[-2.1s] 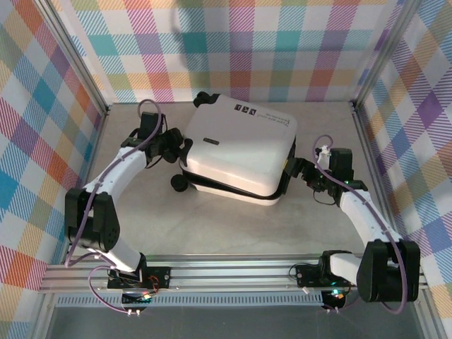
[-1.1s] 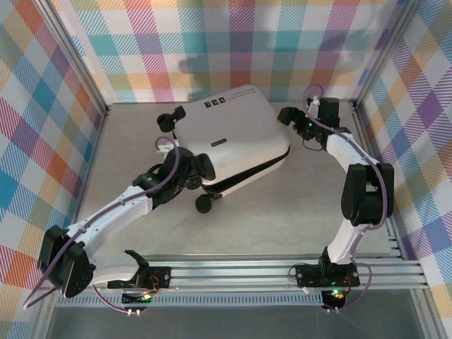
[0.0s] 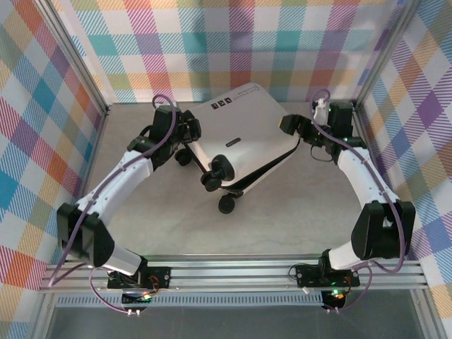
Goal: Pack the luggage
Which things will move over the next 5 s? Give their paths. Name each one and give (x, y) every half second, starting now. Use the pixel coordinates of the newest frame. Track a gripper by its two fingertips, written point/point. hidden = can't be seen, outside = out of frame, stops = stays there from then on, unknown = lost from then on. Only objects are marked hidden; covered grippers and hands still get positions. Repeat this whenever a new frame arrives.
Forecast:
white wheeled suitcase: (237, 141) (237, 141) (237, 141) (235, 144) (240, 146) (244, 147) (246, 148) (246, 148) (246, 148) (244, 148) (238, 150)
left gripper: (199, 126)/(198, 138) (203, 94)/(202, 104) (209, 103)/(208, 112) (206, 126)/(205, 137) (226, 141)/(223, 153) (246, 155)/(241, 170) (228, 130)/(224, 147) (219, 115)/(217, 127) (222, 118)/(221, 128) (227, 122)/(225, 133) (233, 127)/(230, 139)
right gripper: (279, 128)/(283, 119) (265, 160)/(268, 150) (259, 151)/(263, 142) (258, 135)/(261, 126) (255, 125)/(257, 115) (251, 115)/(252, 104) (270, 122)/(273, 110) (282, 133)/(286, 123) (282, 132)/(286, 122) (276, 130)/(280, 120) (261, 127)/(264, 118)

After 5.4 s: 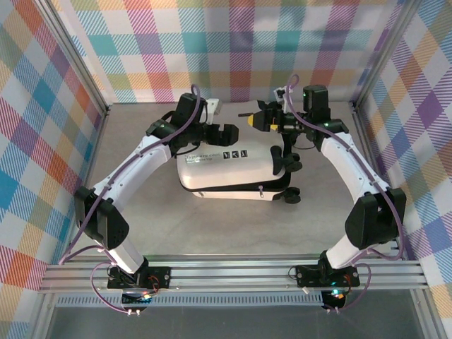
left gripper: (238, 131)/(234, 143) (238, 129)/(234, 142) (258, 128)/(253, 141) (281, 131)/(273, 145) (294, 136)/(285, 151) (295, 137)/(286, 152) (297, 139)/(287, 153) (298, 139)/(288, 154) (298, 139)/(288, 153) (300, 139)/(290, 153) (309, 141)/(301, 154)
right gripper: (249, 124)/(251, 116) (260, 162)/(262, 151) (263, 191)/(264, 180) (258, 198)/(259, 188) (254, 196)/(254, 187) (253, 196)/(254, 187) (252, 197)/(254, 188) (251, 197)/(253, 188) (250, 198)/(253, 189) (251, 199)/(254, 190) (260, 203)/(261, 194)

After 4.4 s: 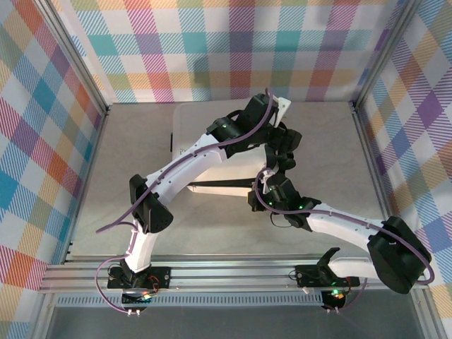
white wheeled suitcase: (228, 149) (230, 149) (232, 150) (232, 150) (232, 150) (232, 150) (232, 150) (230, 150) (221, 152) (211, 154) (213, 154)
left gripper: (298, 138)/(288, 153) (307, 141)/(299, 154) (318, 143)/(310, 155) (329, 146)/(322, 158) (329, 146)/(322, 158) (328, 146)/(321, 158) (326, 148)/(320, 160) (322, 150)/(316, 163) (310, 158)/(303, 171) (281, 157)/(275, 170) (239, 138)/(237, 151)
right gripper: (249, 198)/(252, 189) (259, 202)/(260, 193) (263, 207)/(263, 198) (258, 213)/(261, 203) (251, 203)/(256, 194) (257, 198)/(261, 190) (268, 198)/(270, 190) (272, 198)/(274, 189) (265, 199)/(268, 192) (259, 199)/(263, 194) (265, 195)/(270, 190)

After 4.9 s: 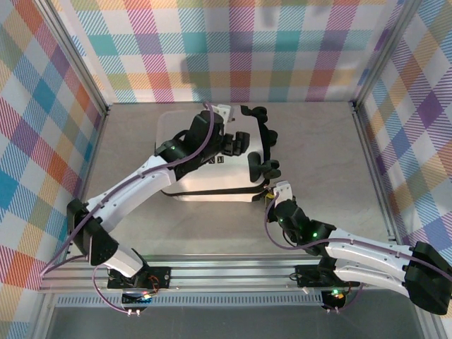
white wheeled suitcase: (213, 154) (213, 154) (211, 155) (209, 155) (208, 156) (207, 158) (202, 160) (194, 159) stops
left gripper: (249, 138)/(245, 153) (203, 134)/(204, 147) (192, 130)/(194, 143) (252, 139)/(249, 153) (301, 159)/(295, 172) (296, 168)/(290, 181) (282, 176)/(275, 189) (249, 170)/(244, 185) (213, 149)/(211, 165) (185, 131)/(186, 143) (163, 116)/(166, 126)
right gripper: (266, 195)/(270, 190) (265, 195)/(269, 190) (259, 199)/(263, 195) (252, 205)/(257, 200) (259, 203)/(264, 198) (271, 199)/(276, 194) (274, 197)/(281, 192) (268, 179)/(274, 171) (261, 145)/(264, 136) (250, 138)/(253, 129) (243, 132)/(245, 124)

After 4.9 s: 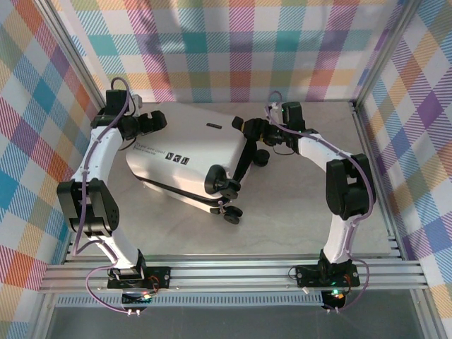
white wheeled suitcase: (191, 157) (193, 157) (195, 157) (196, 157) (196, 157) (195, 156) (193, 154) (192, 153) (192, 148) (194, 149) (197, 150)
left gripper: (162, 117)/(165, 126) (165, 115)/(167, 126) (167, 114)/(169, 125) (183, 119)/(183, 130) (209, 127)/(207, 141) (226, 135)/(223, 150) (237, 142)/(234, 158) (248, 150)/(244, 165) (255, 154)/(249, 169) (268, 162)/(261, 175) (270, 173)/(263, 186)
right gripper: (242, 131)/(244, 124) (247, 136)/(250, 128) (252, 140)/(255, 132) (246, 166)/(249, 158) (231, 206)/(236, 200) (220, 221)/(225, 215) (212, 218)/(217, 213) (205, 215)/(211, 209) (214, 203)/(219, 199) (219, 204)/(223, 199) (229, 201)/(234, 196)

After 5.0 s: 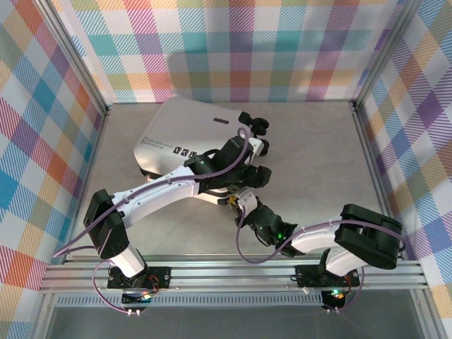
white wheeled suitcase: (197, 150) (197, 150) (199, 147) (205, 144) (207, 147) (206, 148) (206, 148) (206, 148) (206, 148) (203, 145) (199, 141)
left gripper: (270, 173)/(263, 186) (265, 173)/(258, 188) (258, 174)/(252, 189) (252, 176)/(245, 191) (254, 174)/(245, 190) (264, 164)/(256, 180) (276, 158)/(269, 174) (272, 155)/(269, 171) (266, 151)/(267, 168) (260, 152)/(261, 168) (252, 155)/(252, 170)
right gripper: (229, 201)/(234, 196) (241, 199)/(244, 193) (250, 186)/(253, 179) (253, 174)/(256, 167) (253, 185)/(256, 178) (251, 188)/(255, 180) (253, 189)/(256, 181) (256, 186)/(258, 179) (258, 176)/(262, 169) (259, 172)/(263, 164) (257, 173)/(262, 165)

